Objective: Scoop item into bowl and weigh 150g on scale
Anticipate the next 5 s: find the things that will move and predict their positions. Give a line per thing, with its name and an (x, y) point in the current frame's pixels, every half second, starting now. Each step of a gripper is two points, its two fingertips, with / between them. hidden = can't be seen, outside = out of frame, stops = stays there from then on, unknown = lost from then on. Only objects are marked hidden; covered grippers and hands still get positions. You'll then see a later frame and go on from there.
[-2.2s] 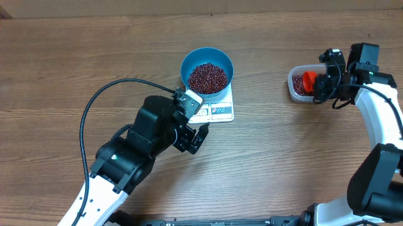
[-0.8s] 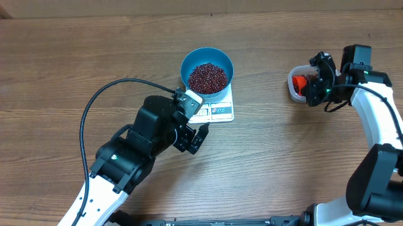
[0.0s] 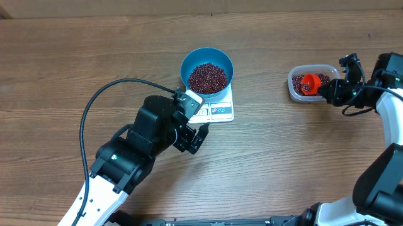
red measuring scoop: (312, 85) (310, 75) (309, 65) (265, 65) (228, 67) (222, 64) stops
robot's right gripper: (320, 90)/(320, 90) (323, 78)/(323, 78) (317, 72)/(317, 72) (274, 72)/(274, 72) (238, 75)/(238, 75) (235, 70)/(235, 70) stops

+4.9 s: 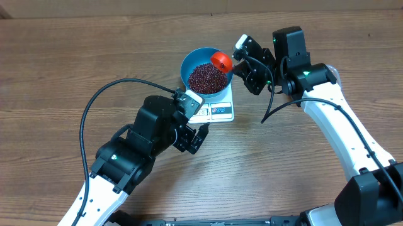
red measuring scoop: (223, 63) (223, 63) (223, 63) (223, 63) (222, 60) (221, 54) (222, 53) (224, 54) (250, 58) (290, 65) (317, 72)
robot's right gripper: (236, 70)/(236, 70) (236, 70)/(236, 70) (236, 70)/(236, 70) (236, 70)/(236, 70) (236, 69)/(236, 69) (235, 62)/(235, 62) (235, 62)/(235, 62) (235, 64)/(235, 64) (266, 53)/(266, 53) (310, 65)/(310, 65) (322, 81)/(322, 81)

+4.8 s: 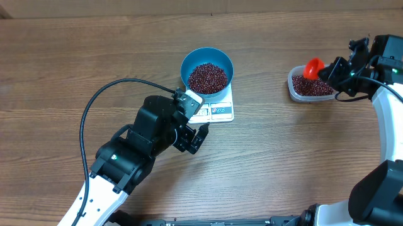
red measuring scoop: (315, 70) (320, 75) (326, 78) (328, 77) (327, 77) (319, 77) (308, 81) (304, 81) (302, 81) (302, 79) (305, 76)
robot's right gripper: (320, 76)/(320, 76) (324, 82)/(324, 82) (329, 82)/(329, 82) (334, 77)/(334, 77) (328, 82)/(328, 82) (316, 83)/(316, 83) (310, 87)/(310, 87) (309, 89)/(309, 89) (302, 87)/(302, 87) (305, 85)/(305, 85) (314, 81)/(314, 81)

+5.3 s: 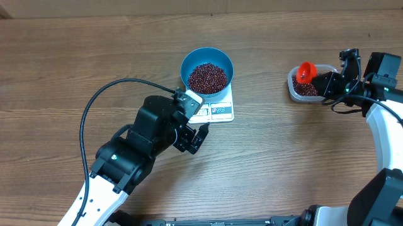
red measuring scoop: (308, 73) (275, 70) (243, 67) (227, 66) (218, 64) (216, 63) (216, 61) (226, 56) (256, 44) (295, 52) (299, 57)
robot's right gripper: (313, 81)/(313, 81) (301, 76)/(301, 76) (255, 74)/(255, 74) (234, 72)/(234, 72) (229, 73)/(229, 73) (229, 73)/(229, 73) (229, 68)/(229, 68) (233, 67)/(233, 67) (263, 54)/(263, 54) (305, 63)/(305, 63) (303, 66)/(303, 66)

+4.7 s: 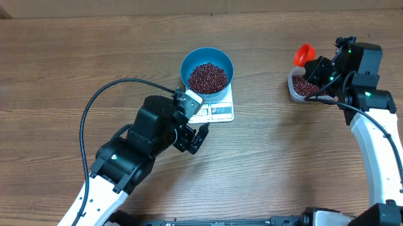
red measuring scoop: (305, 56) (294, 57) (259, 67) (246, 74) (241, 77) (239, 75) (240, 68) (237, 61) (226, 68) (218, 73) (215, 76)
blue bowl of red beans: (207, 72) (207, 72) (207, 72) (207, 72) (203, 72) (199, 72) stops
robot's right gripper: (307, 66)/(307, 66) (298, 66)/(298, 66) (259, 76)/(259, 76) (254, 81)/(254, 81) (250, 83)/(250, 83) (244, 84)/(244, 84) (247, 73)/(247, 73) (244, 70)/(244, 70) (231, 77)/(231, 77) (229, 76)/(229, 76) (223, 83)/(223, 83)

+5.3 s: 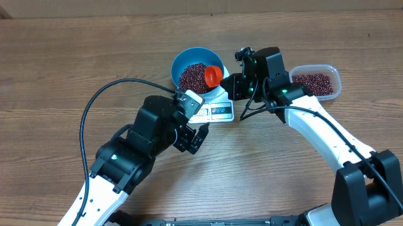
red measuring scoop: (215, 77) (219, 77) (223, 74) (225, 73) (226, 72) (217, 67) (217, 62) (242, 57) (272, 65) (298, 80) (314, 89)
blue bowl of red beans: (197, 72) (200, 74) (203, 75) (205, 76) stops
robot's right gripper: (225, 83)/(225, 83) (227, 83)/(227, 83) (231, 80)/(231, 80) (233, 80)/(233, 80) (234, 79)/(234, 79) (226, 74)/(226, 74) (224, 71)/(224, 71) (251, 65)/(251, 65) (296, 73)/(296, 73) (319, 85)/(319, 85) (309, 81)/(326, 94)

